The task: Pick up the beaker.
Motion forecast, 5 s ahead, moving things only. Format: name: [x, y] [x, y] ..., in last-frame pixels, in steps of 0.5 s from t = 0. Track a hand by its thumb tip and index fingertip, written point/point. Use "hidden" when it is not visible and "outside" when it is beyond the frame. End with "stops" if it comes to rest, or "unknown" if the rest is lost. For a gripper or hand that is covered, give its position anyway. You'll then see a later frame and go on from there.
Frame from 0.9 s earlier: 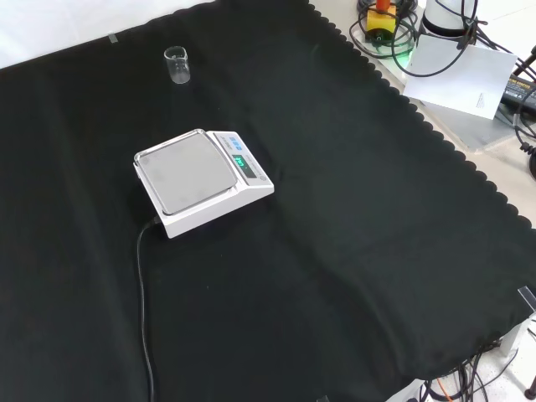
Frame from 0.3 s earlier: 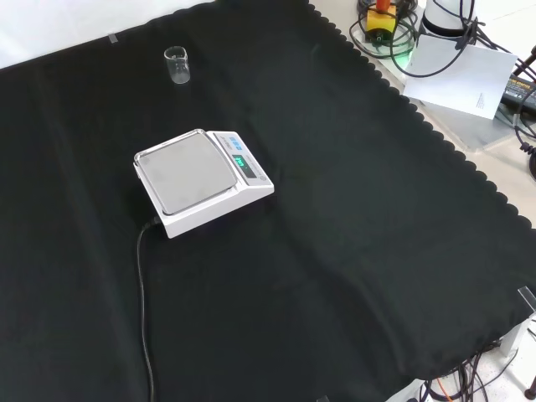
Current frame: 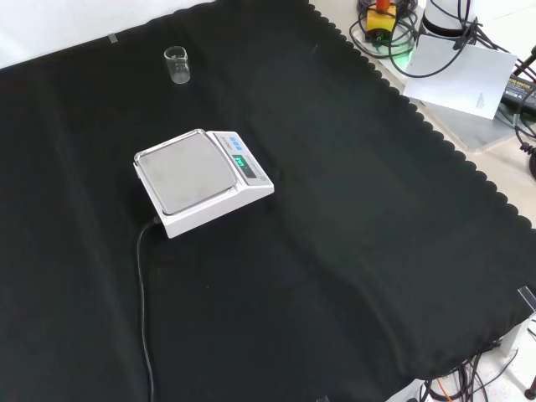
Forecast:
white and black robot hand: outside outside outside [226, 8]/[188, 3] outside [188, 28]/[156, 16] [179, 36]/[141, 23] [179, 52]/[137, 39] [182, 67]/[141, 55] [183, 68]/[145, 58] [183, 66]/[149, 58]

